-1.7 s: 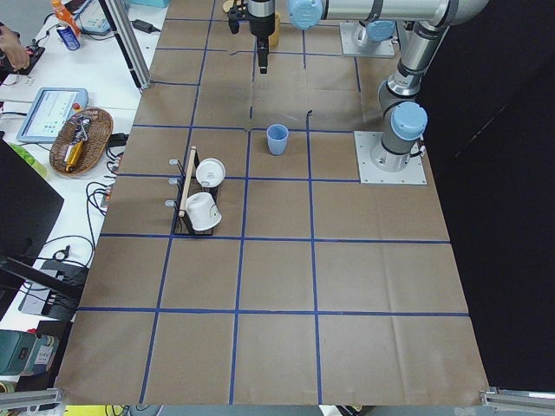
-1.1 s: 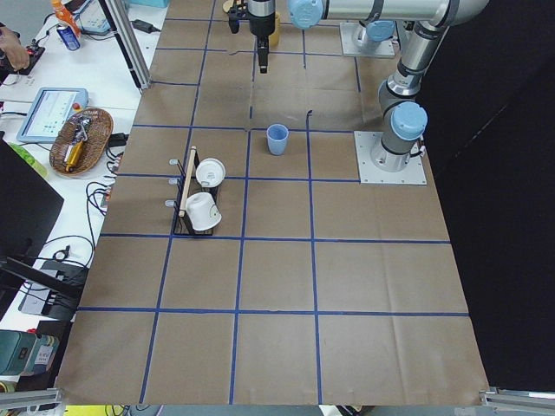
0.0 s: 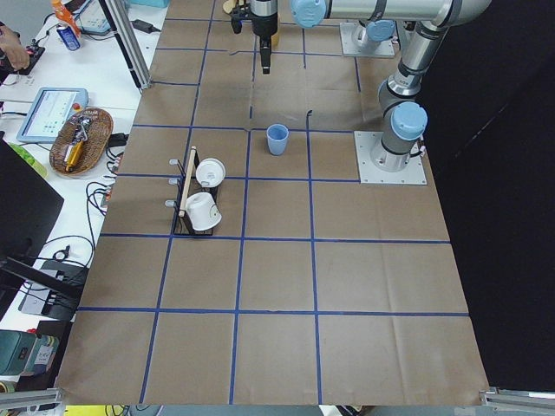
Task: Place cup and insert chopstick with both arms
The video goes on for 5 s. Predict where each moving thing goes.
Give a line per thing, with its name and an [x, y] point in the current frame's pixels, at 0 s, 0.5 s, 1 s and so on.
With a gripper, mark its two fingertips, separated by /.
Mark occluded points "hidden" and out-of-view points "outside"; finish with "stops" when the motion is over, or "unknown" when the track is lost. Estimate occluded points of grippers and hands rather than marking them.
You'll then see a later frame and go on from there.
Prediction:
light blue cup: [277, 140] [277, 140] [277, 140] [277, 140] [277, 140] [275, 134] [271, 122] [266, 111] [262, 100] [258, 91] [255, 82]
right gripper: [266, 74]/[266, 68] [271, 95]/[271, 90] [276, 117]/[275, 111] [277, 127]/[277, 121] [277, 132]/[277, 127] [274, 129]/[274, 124] [270, 116]/[270, 112] [265, 103]/[265, 100] [261, 91]/[261, 89] [257, 83]/[257, 80] [254, 75]/[254, 71]

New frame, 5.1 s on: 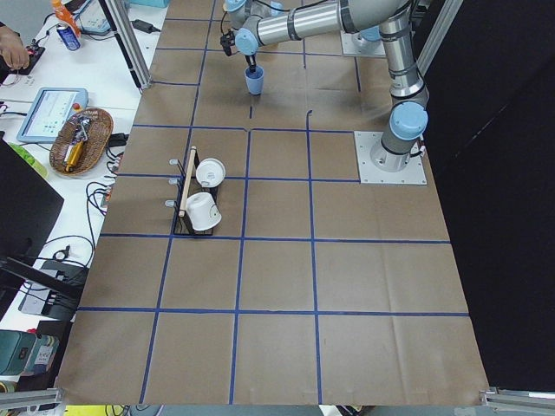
right gripper: [253, 73]/[253, 69] [255, 69]/[254, 64] [256, 64]/[256, 60] [259, 62]/[258, 56] [265, 67]/[264, 62] [271, 73]/[270, 68] [268, 73]/[268, 68] stops

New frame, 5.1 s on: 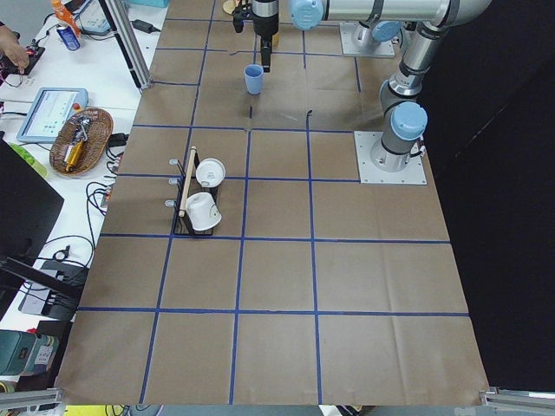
pink chopstick: hidden hidden [237, 43] [242, 44] [247, 44] [253, 44] [254, 51] [248, 60] [245, 64] stops
left gripper: outside outside [235, 22]/[235, 20] [240, 24]/[240, 21] [245, 24]/[245, 21] [250, 24]/[250, 22] [250, 29]/[250, 27] [249, 29]/[249, 25] outside outside outside

